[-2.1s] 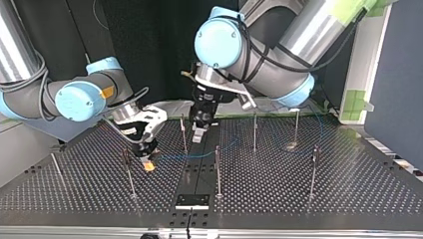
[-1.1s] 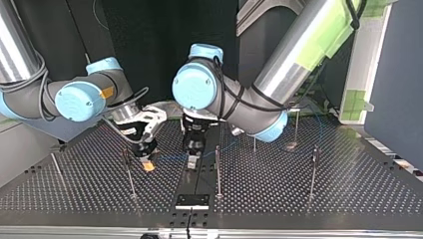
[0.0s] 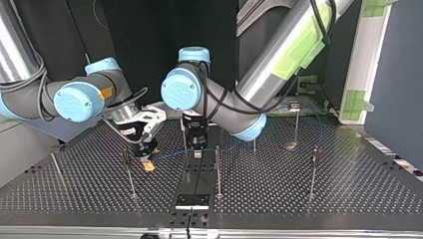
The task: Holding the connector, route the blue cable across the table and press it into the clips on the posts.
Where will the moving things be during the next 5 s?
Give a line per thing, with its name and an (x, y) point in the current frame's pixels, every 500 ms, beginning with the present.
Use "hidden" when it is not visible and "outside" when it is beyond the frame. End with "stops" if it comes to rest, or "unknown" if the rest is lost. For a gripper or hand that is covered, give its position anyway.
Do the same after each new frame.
blue cable: (260, 134) (259, 132) (258, 128) (256, 125) (256, 123) (256, 123) (255, 123) (255, 123) (253, 126) stops
small cable connector: (153, 160) (155, 156) (157, 140) (158, 126) (159, 117) (159, 114) (158, 115) (154, 116) (147, 125) (140, 128) (138, 128)
robot's left gripper: (197, 155) (202, 145) (200, 131) (206, 122) (206, 116) (203, 118) (201, 118) (199, 124) (205, 135) (204, 137) (202, 128)
robot's right gripper: (154, 160) (156, 157) (158, 138) (159, 126) (159, 116) (161, 112) (158, 114) (155, 115) (147, 125) (141, 129) (139, 129)

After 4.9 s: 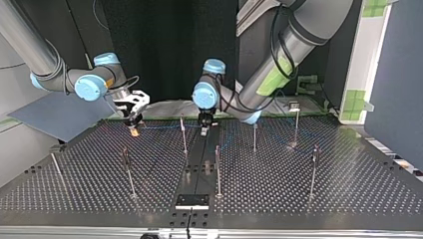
robot's left gripper: (204, 130) (196, 118) (184, 108) (165, 106) (166, 108) (160, 117) (164, 120) (164, 117) (166, 108) (161, 113) (165, 121)

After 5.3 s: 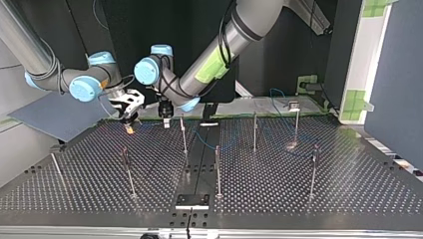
blue cable: (245, 126) (245, 126) (245, 126) (242, 127) (236, 130) (230, 133) (227, 136) (227, 137) stops
small cable connector: (133, 126) (133, 126) (134, 127) (127, 131) (113, 138) (100, 143) (91, 148) (93, 150) (95, 152) (92, 157) (91, 158)
robot's left gripper: (167, 123) (167, 126) (169, 126) (164, 131) (152, 128) (140, 124) (142, 132) (149, 151) (149, 163) (156, 165) (153, 155)
robot's right gripper: (135, 126) (134, 126) (135, 127) (130, 131) (115, 138) (98, 146) (96, 148) (97, 151) (99, 152) (94, 158) (93, 159)

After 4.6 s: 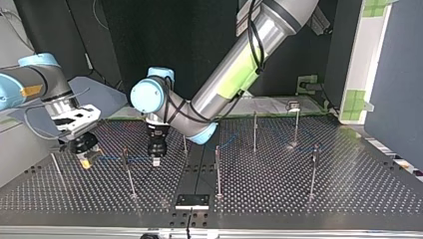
robot's left gripper: (156, 164) (152, 154) (151, 145) (139, 139) (146, 143) (152, 133) (162, 122) (172, 115) (182, 104) (192, 94) (207, 88)

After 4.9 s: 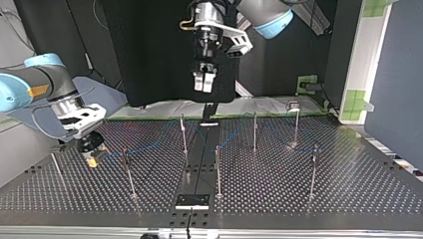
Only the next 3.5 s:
robot's left gripper: (203, 89) (216, 81) (223, 71) (233, 55) (236, 53) stops

